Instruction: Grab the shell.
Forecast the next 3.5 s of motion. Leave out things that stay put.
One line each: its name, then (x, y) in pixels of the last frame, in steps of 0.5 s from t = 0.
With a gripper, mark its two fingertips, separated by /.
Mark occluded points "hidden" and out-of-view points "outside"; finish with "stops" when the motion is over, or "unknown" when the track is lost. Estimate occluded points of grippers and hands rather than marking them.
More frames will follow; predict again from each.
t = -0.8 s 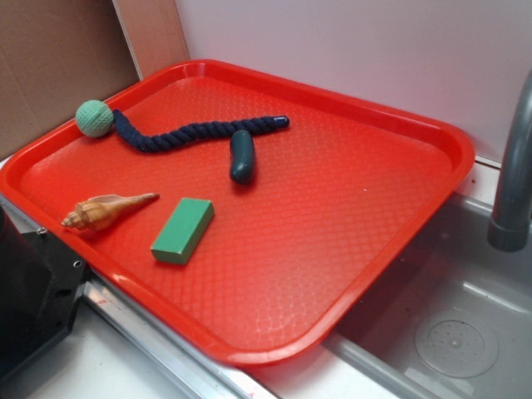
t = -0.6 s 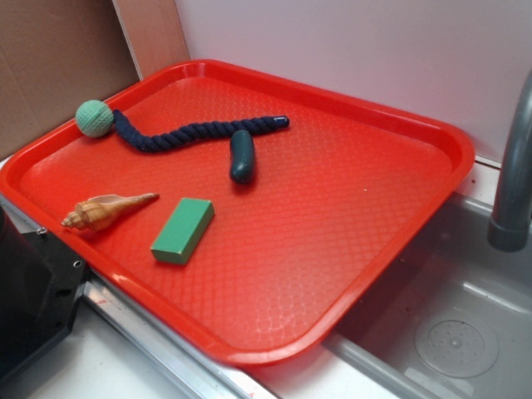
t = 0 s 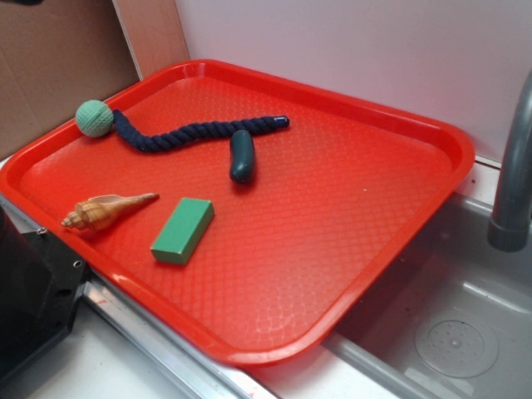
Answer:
tan spiral seashell: (103, 211) (103, 211) (103, 211) (103, 211) (103, 211) (100, 208) (99, 197) (102, 127)
robot's right gripper: outside/(40, 7) (29, 45)/(71, 55) (49, 110)/(93, 128) (52, 180)/(96, 205) (64, 214)/(114, 242) (71, 228)/(109, 248) (77, 223)/(112, 241) (82, 154)/(121, 165)

